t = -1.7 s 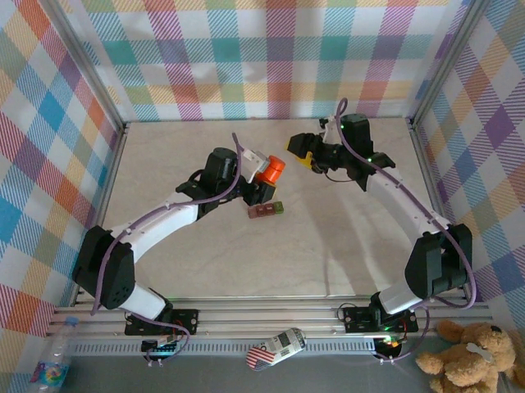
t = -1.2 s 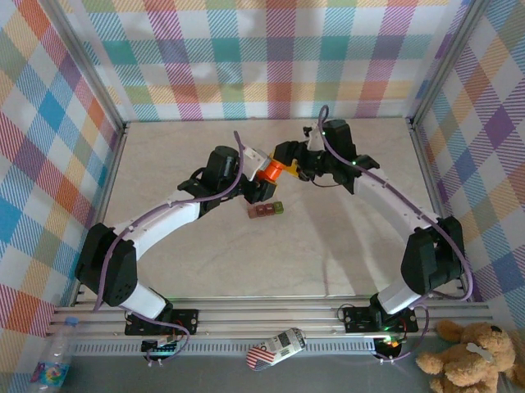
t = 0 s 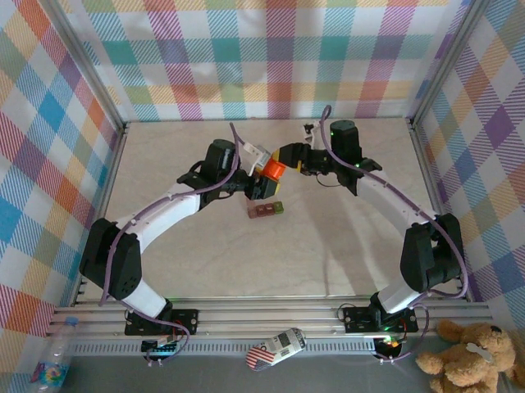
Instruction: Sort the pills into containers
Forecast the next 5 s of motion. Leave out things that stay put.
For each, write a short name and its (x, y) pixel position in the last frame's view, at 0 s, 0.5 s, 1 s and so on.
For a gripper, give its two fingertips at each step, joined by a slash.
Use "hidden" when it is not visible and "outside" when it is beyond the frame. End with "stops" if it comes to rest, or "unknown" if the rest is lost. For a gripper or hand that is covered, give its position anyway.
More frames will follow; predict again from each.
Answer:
robot's left gripper: (270, 178)/(279, 185) (265, 173)/(276, 182) (265, 174)/(276, 183) (264, 174)/(276, 183) (269, 178)/(279, 186) (259, 172)/(271, 180) (260, 172)/(272, 180) (264, 175)/(276, 183) stops
robot's right gripper: (275, 156)/(284, 160) (282, 149)/(293, 160) (274, 153)/(284, 163) (272, 153)/(278, 158) (275, 156)/(282, 158) (283, 148)/(293, 160) (271, 151)/(281, 162) (269, 151)/(277, 160) (273, 154)/(278, 159) (279, 153)/(288, 161) (272, 156)/(282, 164)

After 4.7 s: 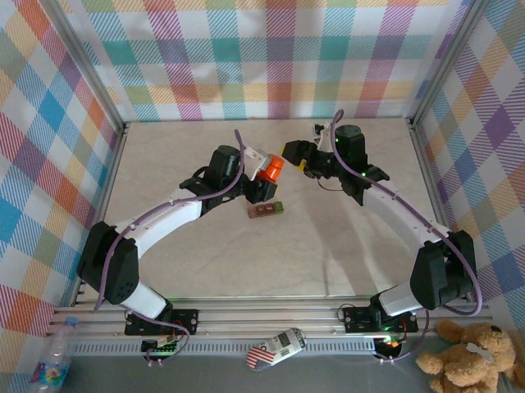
robot's right gripper: (280, 152)/(289, 160) (270, 159)/(279, 166) (268, 158)/(275, 164) (275, 160)/(281, 163) (278, 154)/(287, 161) (271, 159)/(280, 166) (270, 158)/(276, 162) (272, 157)/(277, 162) (273, 157)/(278, 163) (274, 157)/(279, 163) (298, 145)/(308, 156)

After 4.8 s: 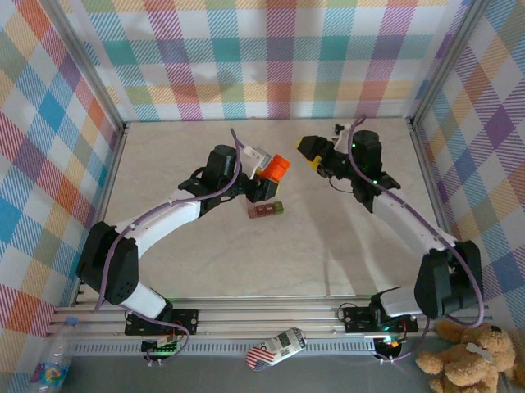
robot's right gripper: (295, 145)/(303, 156) (292, 150)/(304, 162) (279, 154)/(290, 165) (277, 154)/(285, 163) (277, 154)/(284, 162) (278, 155)/(284, 158) (286, 148)/(295, 156) (285, 149)/(295, 162) (276, 150)/(286, 162) (276, 150)/(281, 157) (278, 153)/(284, 157)

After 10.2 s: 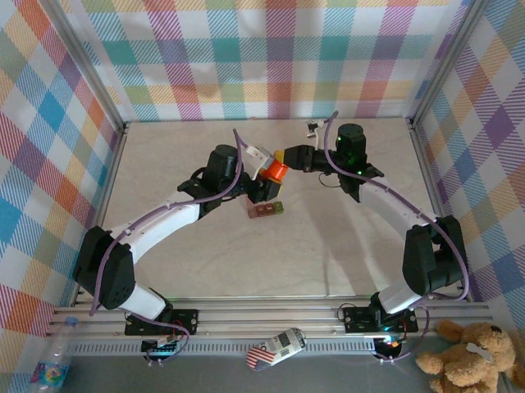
robot's right gripper: (278, 155)/(282, 155) (280, 151)/(287, 154) (281, 151)/(291, 162) (277, 156)/(285, 166) (279, 157)/(284, 162) (281, 159)/(285, 160) (282, 154)/(291, 161) (278, 153)/(287, 160) (277, 157)/(283, 162) (282, 158)/(286, 160) (286, 158)/(291, 157)

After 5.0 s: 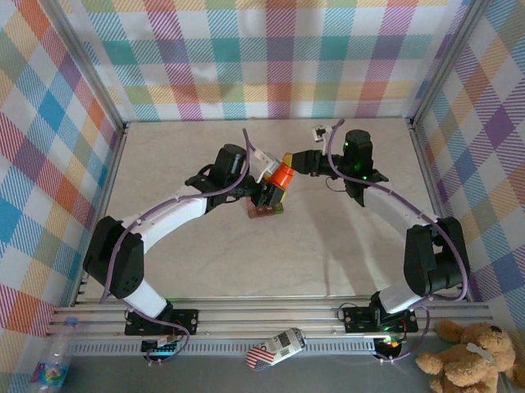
orange pill bottle: (280, 178) (276, 180) (263, 179) (254, 183) (249, 187) (244, 187) (234, 188) (233, 198) (236, 210) (244, 211) (242, 215)
orange bottle cap: (288, 162) (299, 167) hidden hidden (326, 210) stops
robot's left gripper: (276, 184)/(284, 192) (273, 186)/(281, 194) (258, 182)/(269, 190) (248, 189)/(259, 196) (246, 193)/(257, 199) (241, 192)/(253, 198) (228, 192)/(242, 197) (224, 205)/(237, 209) (229, 218)/(241, 222) (238, 222)/(250, 225) (236, 224)/(247, 227)
robot's right gripper: (286, 158)/(290, 157) (296, 162)/(303, 164) (317, 189)/(328, 193) (323, 202)/(334, 206) (319, 200)/(338, 207) (309, 199)/(327, 204) (296, 193)/(312, 198) (289, 188)/(304, 193) (279, 196)/(294, 198) (278, 201)/(294, 201) (272, 200)/(288, 198)

